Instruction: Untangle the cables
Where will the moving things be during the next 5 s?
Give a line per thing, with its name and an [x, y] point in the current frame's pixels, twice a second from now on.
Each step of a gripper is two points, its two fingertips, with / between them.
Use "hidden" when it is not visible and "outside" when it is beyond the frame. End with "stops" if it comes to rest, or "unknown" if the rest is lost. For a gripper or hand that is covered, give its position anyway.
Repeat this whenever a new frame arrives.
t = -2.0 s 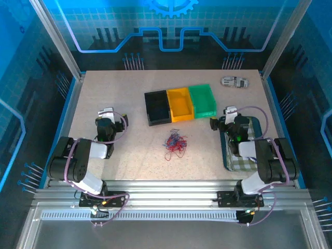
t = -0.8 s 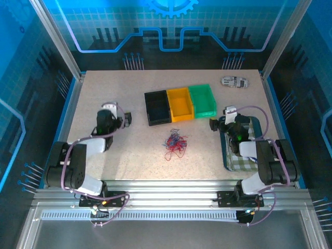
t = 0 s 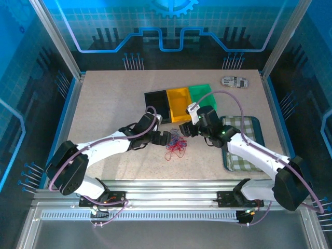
red cable: [177, 147] [177, 147] [178, 146] [178, 146] [179, 146] [195, 136] [217, 126] [224, 102] [208, 77] [202, 86] [202, 96]
red cable: [173, 148] [173, 148] [173, 148] [174, 148] [175, 148] [174, 141] [172, 137] [163, 136] stops
red cable: [177, 142] [177, 142] [177, 142] [176, 142] [176, 142] [170, 137] [166, 134] stops
tangle of blue, red and black cables: [175, 140] [175, 140] [175, 140] [175, 139] [175, 139] [169, 135] [164, 133] [160, 132] [162, 132] stops
robot's left gripper: [150, 132]/[167, 136] [157, 137]/[171, 142] [163, 138]/[173, 143] [167, 142]/[173, 144] [168, 138]/[168, 138] [160, 135]/[160, 135] [152, 134]/[152, 134] [150, 133]/[150, 133] [154, 132]/[154, 132] stops
robot's right gripper: [182, 125]/[193, 119] [186, 141]/[194, 137] [184, 154]/[189, 152] [182, 152]/[187, 150] [189, 146]/[189, 146] [220, 129]/[220, 129] [245, 125]/[245, 125] [241, 103]/[241, 103] [220, 68]/[220, 68] [213, 78]/[213, 78] [214, 89]/[214, 89]

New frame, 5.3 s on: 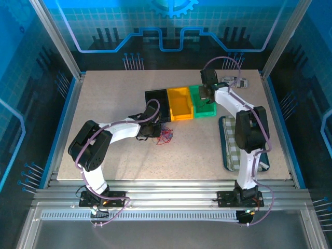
red cable: [164, 137] [165, 138] [167, 141] [168, 143] [167, 143] [172, 141] [177, 139] [168, 142] stops
robot's right gripper: [209, 91]/[209, 91] [199, 94]/[207, 94] [196, 96]/[206, 96] [173, 130]/[179, 128] [174, 136]/[178, 135] [174, 138]/[174, 138] [192, 125]/[192, 125] [191, 124]/[196, 124] [169, 130]/[174, 128] [171, 133]/[176, 132] [170, 134]/[175, 134]

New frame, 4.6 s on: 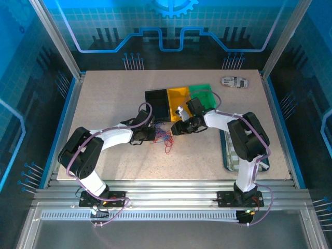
red cable: [168, 143] [167, 144] [166, 144] [166, 145] [168, 143] [168, 143] [168, 143] [168, 143] [170, 143] [178, 137] [194, 117]
robot's right gripper: [172, 133]/[176, 132] [170, 134]/[174, 134] [170, 131]/[170, 131] [170, 131]/[170, 131] [189, 121]/[189, 121] [184, 121]/[189, 121] [170, 146]/[175, 143] [167, 149]/[173, 145] [168, 148]/[172, 145] [184, 137]/[184, 137] [208, 122]/[208, 122]

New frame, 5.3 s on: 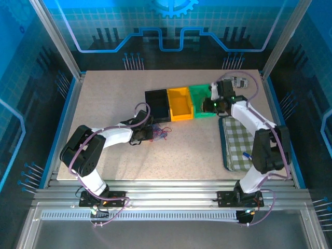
red cable: [204, 105] [204, 100] [203, 96] stops
red cable: [162, 132] [164, 135] [165, 136] [165, 136] [166, 137] [166, 138] [166, 138] [173, 134] [181, 128] [181, 129] [181, 131]
tangle of blue, red and black cables: [158, 132] [161, 133] [162, 133] [162, 133] [162, 133] [163, 134] [163, 134] [167, 132] [173, 130] [171, 132] [173, 133]
robot's left gripper: [147, 134]/[147, 134] [151, 135]/[151, 135] [153, 135]/[153, 135] [153, 135]/[153, 135] [153, 135]/[153, 135] [153, 135]/[153, 135] [153, 135]/[153, 135] [153, 135]/[153, 135] [160, 129]/[160, 129] [155, 133]/[160, 133] [146, 123]/[157, 124]
robot's right gripper: [204, 107]/[205, 107] [199, 93]/[206, 94] [171, 135]/[177, 132] [172, 136]/[178, 134] [174, 129]/[180, 127] [174, 135]/[179, 135] [172, 139]/[175, 139] [178, 132]/[178, 132] [193, 125]/[193, 125] [193, 127]/[193, 127] [191, 129]/[191, 129]

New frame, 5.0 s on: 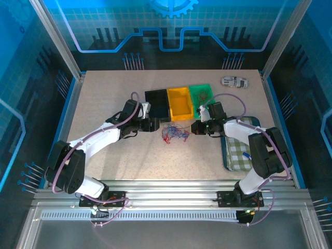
red cable: [181, 131] [181, 131] [182, 131] [187, 126] [199, 120] [205, 119] [198, 120] [197, 119] [198, 118] [203, 115] [212, 105]
tangle of blue, red and black cables: [173, 133] [173, 133] [173, 134] [173, 135] [168, 131] [165, 130] [172, 132] [171, 132] [169, 132] [164, 132] [162, 132]
robot's left gripper: [147, 123]/[157, 124] [166, 125]/[176, 128] [169, 127]/[174, 130] [167, 133]/[167, 133] [149, 134]/[149, 134] [143, 133]/[147, 133] [159, 119]/[172, 124] [184, 126]/[195, 134] [193, 129]/[194, 130] [176, 128]/[176, 128] [160, 131]/[160, 131]
robot's right gripper: [191, 129]/[191, 129] [190, 128]/[190, 128] [190, 128]/[190, 128] [200, 122]/[200, 122] [221, 118]/[221, 118] [229, 120]/[229, 120] [212, 120]/[212, 120] [210, 117]/[210, 117] [211, 116]/[211, 116] [222, 116]/[222, 116] [230, 112]/[230, 112]

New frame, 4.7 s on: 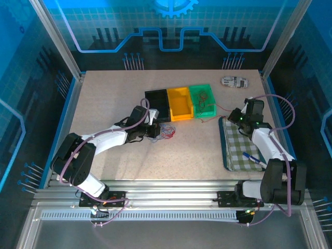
red cable: [213, 112] [212, 100] [204, 94] [203, 95] [201, 98] stops
robot's right gripper: [232, 114]/[232, 114] [230, 101]/[230, 101] [223, 89]/[223, 89] [225, 87]/[225, 87] [208, 87]/[208, 87] [200, 97]/[200, 97] [202, 101]/[202, 101] [200, 97]/[205, 97] [201, 96]/[210, 96] [170, 125]/[178, 122] [171, 131]/[178, 130]

